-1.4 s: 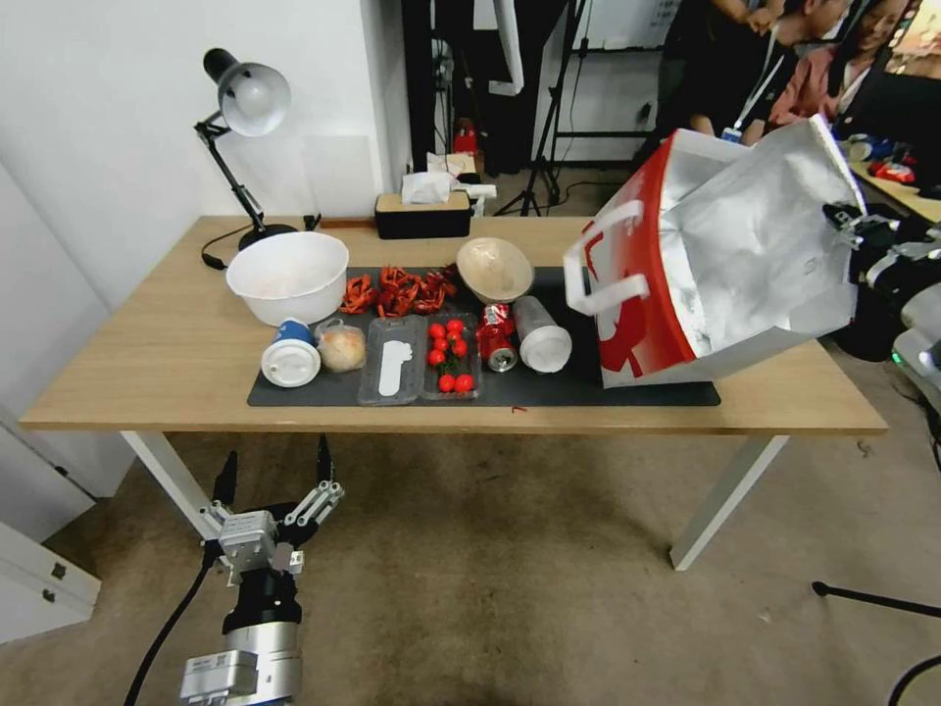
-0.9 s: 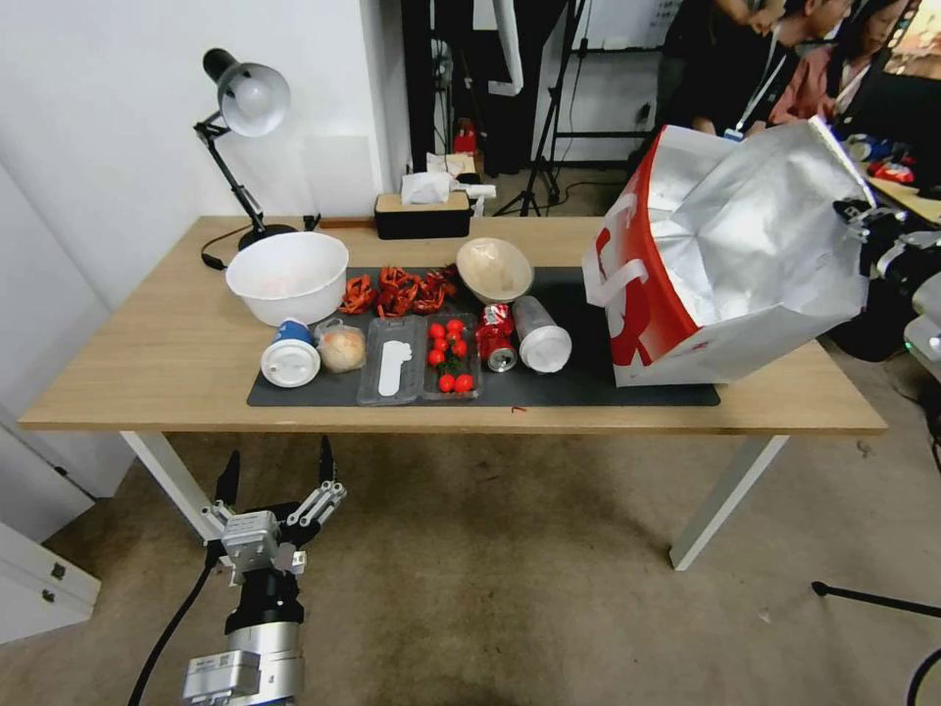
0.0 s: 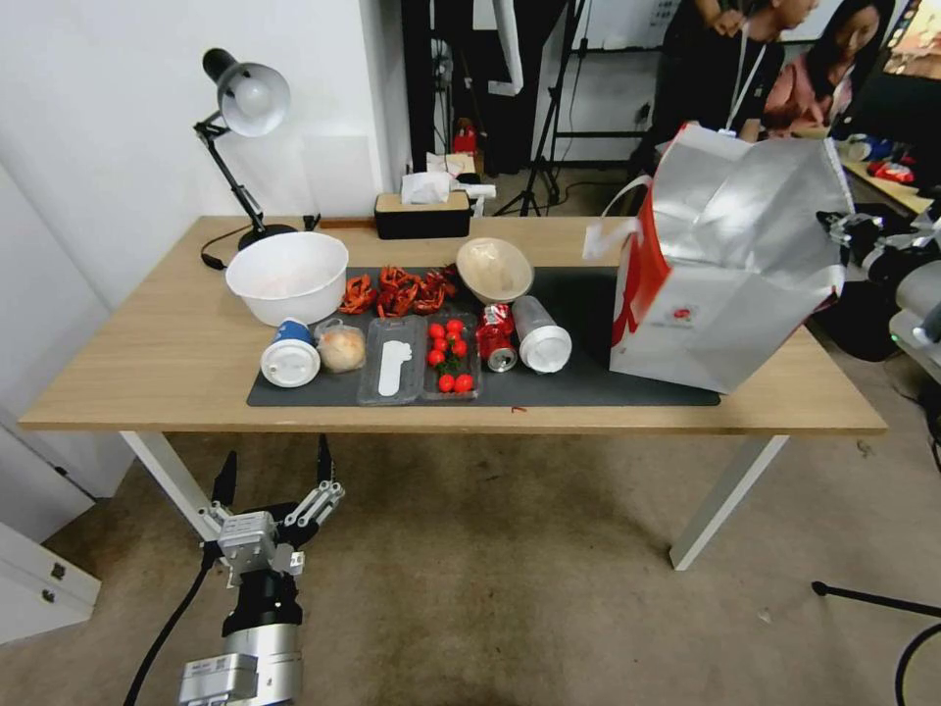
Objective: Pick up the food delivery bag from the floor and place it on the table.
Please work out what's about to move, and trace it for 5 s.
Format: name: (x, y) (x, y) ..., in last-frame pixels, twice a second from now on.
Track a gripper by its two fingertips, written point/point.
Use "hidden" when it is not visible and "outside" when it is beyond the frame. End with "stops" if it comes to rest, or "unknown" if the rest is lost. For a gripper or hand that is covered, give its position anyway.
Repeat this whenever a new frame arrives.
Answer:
robot's right gripper: (826, 220)/(823, 214) (830, 223)/(809, 189) (853, 233)/(805, 189) (874, 226)/(810, 188) (917, 208)/(833, 181) (937, 178)/(834, 165) (841, 199)/(741, 196) (806, 285)/(703, 289) (824, 366)/(715, 364) (775, 428)/(682, 423) (724, 451)/(640, 450)

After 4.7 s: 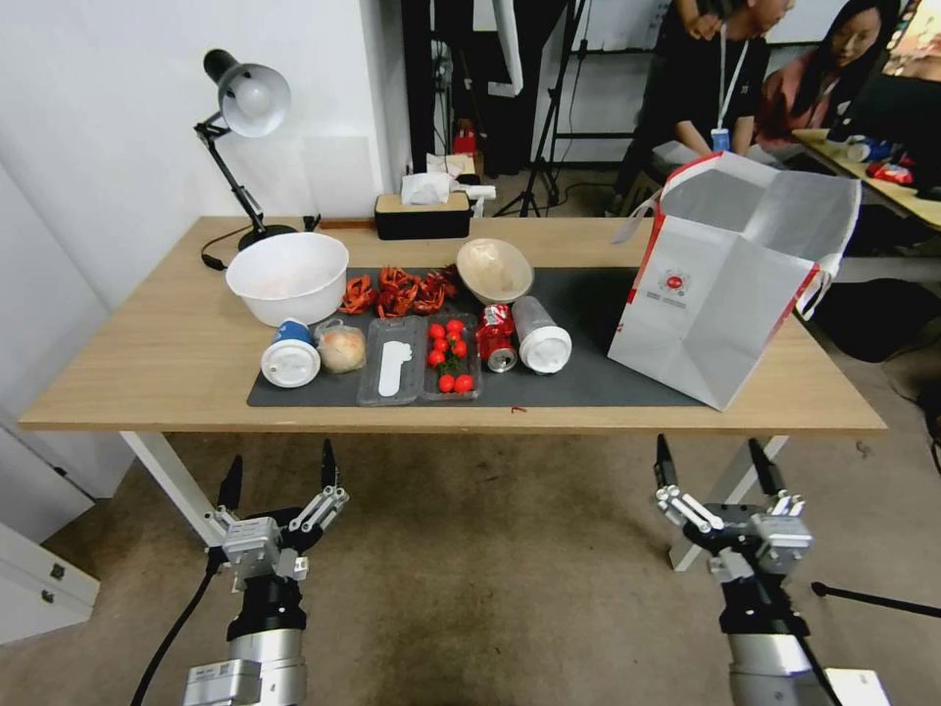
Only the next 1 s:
robot's right gripper: (747, 444)/(659, 440) (716, 453)/(633, 453) (711, 449)/(628, 453)

